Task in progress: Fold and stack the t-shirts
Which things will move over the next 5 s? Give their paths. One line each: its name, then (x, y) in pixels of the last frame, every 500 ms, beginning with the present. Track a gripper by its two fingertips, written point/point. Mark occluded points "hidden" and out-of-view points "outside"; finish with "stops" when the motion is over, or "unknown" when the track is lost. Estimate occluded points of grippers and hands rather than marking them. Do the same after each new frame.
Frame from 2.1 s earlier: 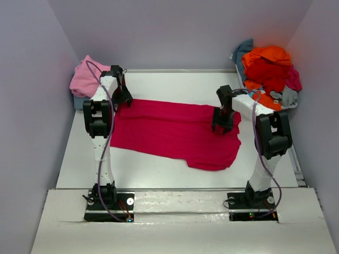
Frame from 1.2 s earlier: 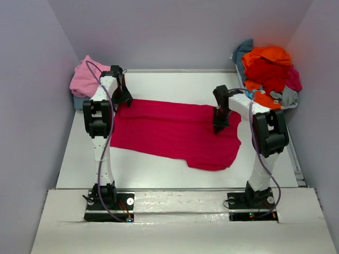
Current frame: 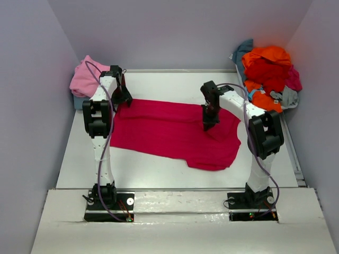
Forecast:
robot's right gripper: (204, 131)/(204, 131) (203, 136)/(207, 137) (200, 133)/(211, 134) (206, 134)/(217, 136) (213, 135)/(223, 137) (216, 135)/(226, 138) (219, 135)/(229, 138) (220, 136)/(228, 139) (221, 136)/(226, 137) (224, 136)/(224, 136) (224, 136)/(224, 136)

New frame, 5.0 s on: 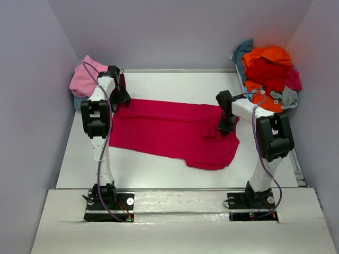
crimson t-shirt: (177, 132) (177, 132) (177, 132) (177, 132) (177, 132) (176, 132) (176, 132) (176, 132) (176, 129) (178, 124) (179, 123)
robot's left gripper: (115, 112)/(127, 107) (115, 112)/(127, 107) (115, 112)/(127, 107) (115, 112)/(127, 107) (114, 112)/(126, 107) (112, 109)/(125, 104) (120, 107)/(133, 104) (124, 114)/(137, 113) (126, 112)/(139, 110) (127, 110)/(140, 108) (129, 108)/(142, 106)
robot's right gripper: (225, 136)/(225, 136) (228, 136)/(228, 136) (231, 137)/(231, 137) (228, 138)/(233, 139) (225, 131)/(233, 134) (222, 124)/(230, 126) (216, 127)/(223, 130) (215, 128)/(222, 130) (213, 125)/(220, 127) (220, 112)/(227, 115) (224, 109)/(231, 113)

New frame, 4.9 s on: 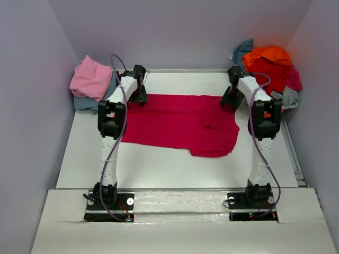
crimson t-shirt: (179, 123) (179, 123) (179, 123) (179, 123) (179, 121) (181, 117) (182, 114) stops
robot's left gripper: (129, 109)/(142, 107) (126, 109)/(140, 106) (125, 114)/(139, 112) (128, 115)/(142, 113) (130, 113)/(143, 111) (131, 112)/(144, 110) (132, 111)/(145, 110) (130, 109)/(144, 107) (129, 116)/(144, 115) stops
robot's right gripper: (224, 109)/(231, 113) (224, 109)/(232, 113) (211, 126)/(219, 128) (210, 129)/(218, 132) (210, 129)/(218, 132) (217, 119)/(224, 123) (220, 114)/(228, 117) (221, 115)/(229, 119) (224, 141)/(232, 144) (224, 139)/(232, 142) (226, 137)/(234, 141)

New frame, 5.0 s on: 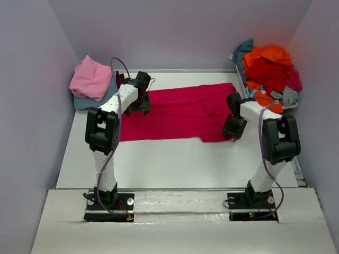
crimson t-shirt: (182, 114) (182, 114) (182, 114) (183, 117) (184, 120) (184, 121) stops
robot's left gripper: (130, 116)/(144, 114) (130, 116)/(144, 114) (130, 116)/(144, 114) (131, 116)/(145, 115) (131, 116)/(145, 115) (131, 116)/(145, 115) (131, 116)/(145, 115) (131, 116)/(145, 115) (132, 117)/(146, 115) (127, 133)/(142, 131) (122, 144)/(137, 140)
robot's right gripper: (226, 137)/(234, 141) (229, 138)/(230, 138) (231, 137)/(231, 137) (235, 138)/(235, 138) (230, 147)/(230, 147) (225, 152)/(226, 153) (225, 155)/(227, 156) (228, 156)/(228, 156) (231, 152)/(231, 152) (231, 152)/(231, 152) (228, 149)/(229, 149)

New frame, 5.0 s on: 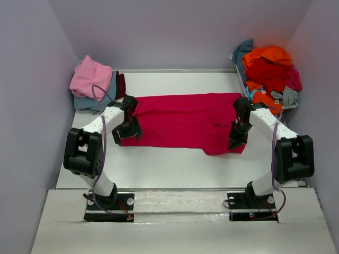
crimson t-shirt: (185, 122) (185, 122) (185, 122) (185, 122) (185, 122) (185, 122) (183, 123) (183, 119) (184, 116) (183, 113) (182, 111)
robot's left gripper: (122, 144)/(137, 140) (118, 142)/(132, 136) (122, 146)/(136, 140) (120, 146)/(133, 140) (116, 148)/(129, 141) (119, 146)/(126, 143) (123, 144)/(123, 144) (119, 134)/(119, 134) (119, 122)/(119, 122) (121, 113)/(121, 113) (121, 110)/(121, 110)
robot's right gripper: (228, 149)/(229, 149) (228, 149)/(228, 149) (228, 149)/(228, 149) (228, 149)/(228, 149) (228, 149)/(228, 149) (228, 148)/(228, 148) (228, 148)/(228, 148) (230, 132)/(230, 132) (228, 121)/(228, 121) (226, 109)/(226, 109) (223, 99)/(223, 99)

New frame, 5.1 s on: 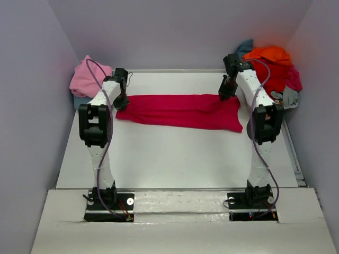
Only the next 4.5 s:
robot's left gripper: (121, 111)/(121, 111) (122, 113)/(122, 113) (116, 119)/(125, 116) (117, 112)/(128, 109) (123, 119)/(134, 117) (126, 121)/(137, 119) (126, 122)/(136, 120) (125, 125)/(136, 123) (125, 129)/(135, 127) (124, 131)/(135, 129)
robot's right gripper: (222, 100)/(222, 100) (221, 103)/(221, 103) (214, 103)/(226, 107) (217, 104)/(230, 108) (220, 118)/(230, 122) (219, 117)/(229, 121) (218, 118)/(227, 122) (215, 118)/(219, 119) (214, 113)/(218, 114) (214, 120)/(218, 121)

